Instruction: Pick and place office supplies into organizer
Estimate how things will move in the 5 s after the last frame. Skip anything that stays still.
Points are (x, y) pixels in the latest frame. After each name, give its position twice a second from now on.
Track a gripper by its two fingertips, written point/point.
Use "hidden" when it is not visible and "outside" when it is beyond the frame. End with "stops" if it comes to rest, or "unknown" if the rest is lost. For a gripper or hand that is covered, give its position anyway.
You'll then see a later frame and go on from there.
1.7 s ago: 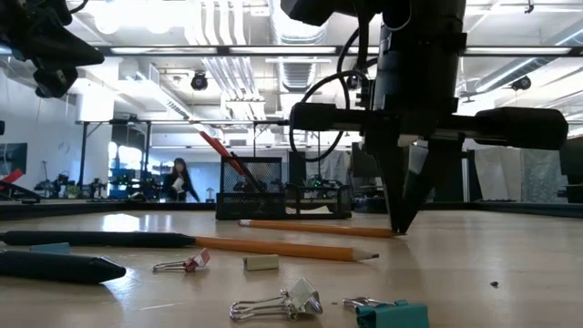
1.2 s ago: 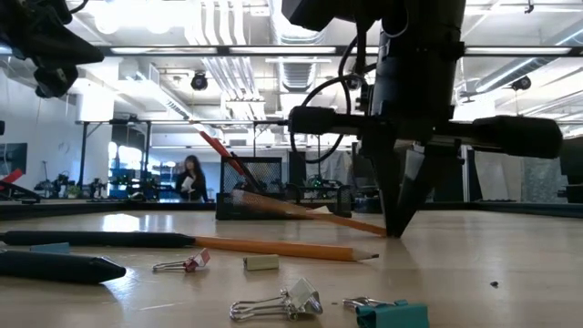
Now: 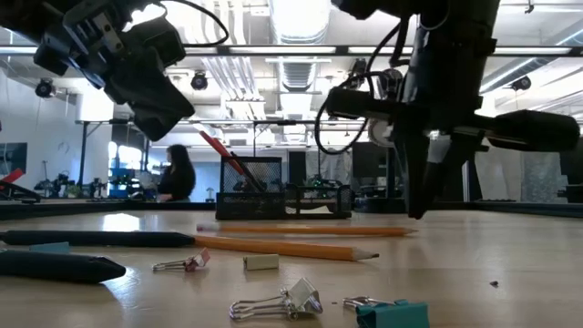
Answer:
orange pencil: (307, 230) (300, 228) (295, 230) (293, 231) (292, 231) (291, 231) (312, 231) (314, 231) (313, 224) (312, 217) (311, 213)
robot's left gripper: (194, 105)/(194, 105) (195, 112)/(195, 112) (194, 118)/(194, 118) (194, 120)/(193, 120) (194, 127)/(194, 126) (194, 127)/(194, 127) (196, 125)/(195, 125) (198, 137)/(198, 137) (204, 135)/(204, 135) (204, 134)/(204, 134) (201, 130)/(201, 129)
robot's right gripper: (413, 218)/(414, 218) (413, 228)/(413, 228) (399, 221)/(400, 221) (390, 217)/(390, 217) (390, 219)/(391, 219) (387, 225)/(388, 225) (392, 230)/(392, 230) (390, 216)/(390, 216) (420, 221)/(420, 221) (409, 230)/(409, 230) (413, 236)/(414, 236)

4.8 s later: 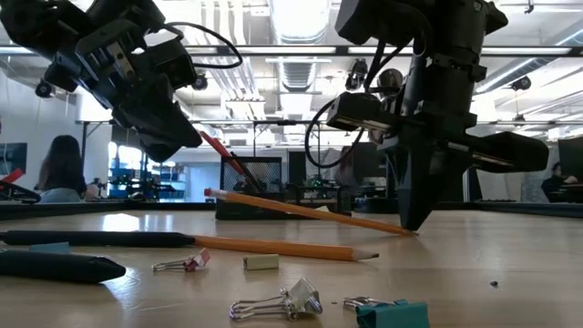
orange pencil: (312, 213) (310, 213) (307, 213) (307, 213) (307, 213) (306, 213) (305, 213) (310, 204) (302, 182) (294, 159) (279, 139)
robot's left gripper: (203, 137)/(202, 137) (208, 128)/(205, 123) (223, 159)/(216, 152) (214, 190)/(207, 185) (220, 197)/(215, 194) (223, 203)/(218, 201) (221, 203)/(221, 202) (225, 196)/(225, 196) (244, 169)/(244, 169) (242, 145)/(242, 145) (226, 121)/(226, 121)
robot's right gripper: (412, 235)/(413, 235) (412, 236)/(412, 236) (406, 235)/(407, 235) (406, 235)/(406, 235) (406, 235)/(406, 235) (405, 235)/(405, 235) (404, 235)/(404, 235) (383, 193)/(384, 193) (376, 105)/(376, 105) (380, 72)/(380, 72) (374, 55)/(374, 55)

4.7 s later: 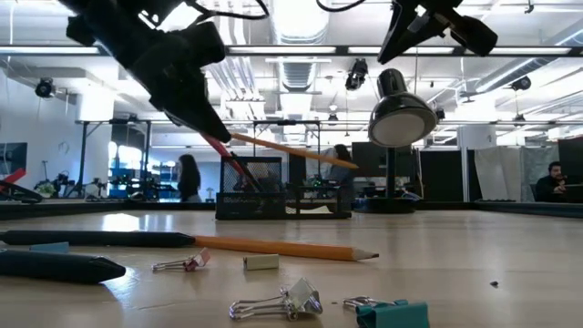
orange pencil: (291, 150) (271, 132) (234, 115) (222, 136) (239, 147) (249, 151) stops
black mesh desk organizer: (283, 190) (283, 190) (283, 190) (283, 190) (286, 190) (299, 190) stops
robot's left gripper: (233, 135)/(233, 135) (220, 109)/(220, 109) (188, 83)/(188, 83) (180, 96)/(180, 96) (207, 108)/(207, 108) (220, 109)/(218, 109) (217, 89)/(215, 88) (204, 33)/(203, 29) (173, 14)/(168, 3) (102, 14)/outside (50, 102)/(17, 87)
robot's right gripper: (378, 63)/(378, 64) (373, 53)/(373, 53) (373, 53)/(374, 53) (374, 54)/(374, 55) (375, 55)/(375, 55) (375, 57)/(375, 57) (375, 57)/(375, 57) (376, 57)/(376, 57) (377, 65)/(377, 65) (400, 111)/(400, 111) (413, 102)/(413, 103)

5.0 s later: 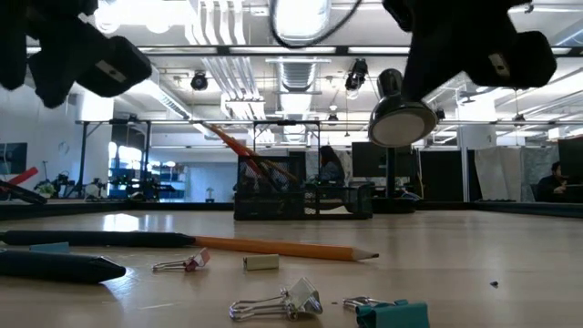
orange pencil: (264, 247) (264, 247) (264, 247) (264, 247) (264, 247) (264, 247) (258, 226) (258, 226) (253, 227) stops
robot's left gripper: (50, 102)/(17, 87) (11, 136)/outside (37, 113)/(12, 102) (45, 123)/(22, 113) (43, 141)/(21, 133) (44, 138)/(22, 129) (44, 139)/(21, 130) (86, 110)/(59, 103) (147, 176)/(110, 177) (175, 193)/(146, 196) (164, 198)/(146, 201)
robot's right gripper: (413, 102)/(413, 103) (337, 107)/(344, 118) (351, 239)/(366, 235) (383, 233)/(387, 233) (408, 235)/(408, 235) (358, 237)/(359, 237) (365, 259)/(366, 259) (367, 262)/(368, 263) (356, 261)/(357, 262) stops

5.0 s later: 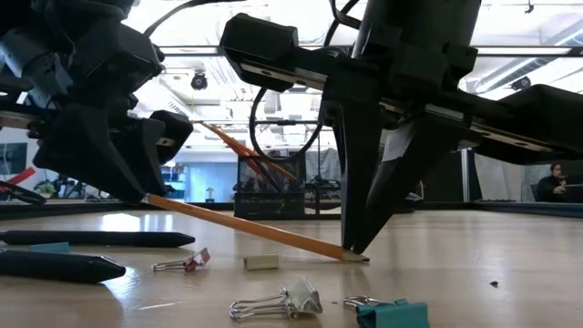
orange pencil: (251, 228) (251, 228) (250, 227) (246, 218) (237, 167) (225, 108) (242, 112) (252, 122) (249, 144) (248, 159) (248, 159)
robot's left gripper: (164, 198)/(146, 201) (160, 209)/(144, 212) (157, 207)/(145, 209) (152, 207)/(149, 208) (154, 152)/(153, 152) (177, 85)/(176, 85) (192, 109)/(192, 109) (213, 91)/(212, 92) (220, 97)/(218, 98) (215, 98)/(215, 98) (215, 79)/(214, 79)
robot's right gripper: (354, 260)/(354, 260) (354, 260)/(354, 260) (354, 260)/(354, 260) (345, 245)/(346, 245) (381, 66)/(381, 66) (389, 74)/(389, 74) (386, 73)/(386, 73) (390, 75)/(390, 75) (392, 78)/(392, 78) stops

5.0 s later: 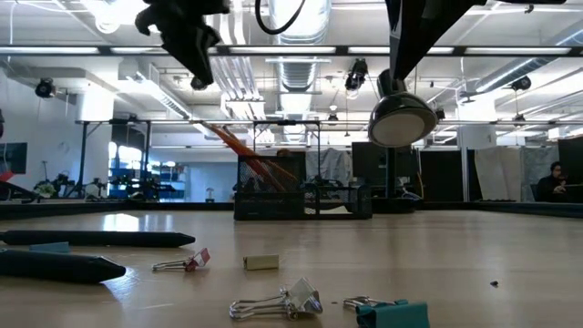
orange pencil: (251, 151) (251, 151) (251, 151) (251, 151) (253, 147) (251, 142) (246, 138) (237, 143) (236, 151) stops
black mesh desk organizer: (302, 190) (302, 190) (302, 190) (302, 190) (302, 190) (302, 190) (299, 190) (289, 190) stops
robot's left gripper: (215, 79)/(214, 79) (204, 104)/(202, 102) (212, 122)/(208, 123) (218, 121)/(216, 122) (217, 120)/(217, 121) (210, 95)/(210, 95) (227, 96)/(226, 96) (220, 100)/(220, 101) (227, 110)/(224, 111) (224, 103)/(213, 107) (162, 66)/(141, 54)
robot's right gripper: (395, 78)/(395, 78) (396, 80)/(397, 80) (397, 81)/(397, 81) (397, 81)/(398, 81) (400, 83)/(400, 83) (401, 84)/(402, 84) (401, 84)/(402, 84) (403, 84)/(403, 84) (404, 84)/(404, 84) (406, 87)/(406, 88) (373, 89)/(373, 89)

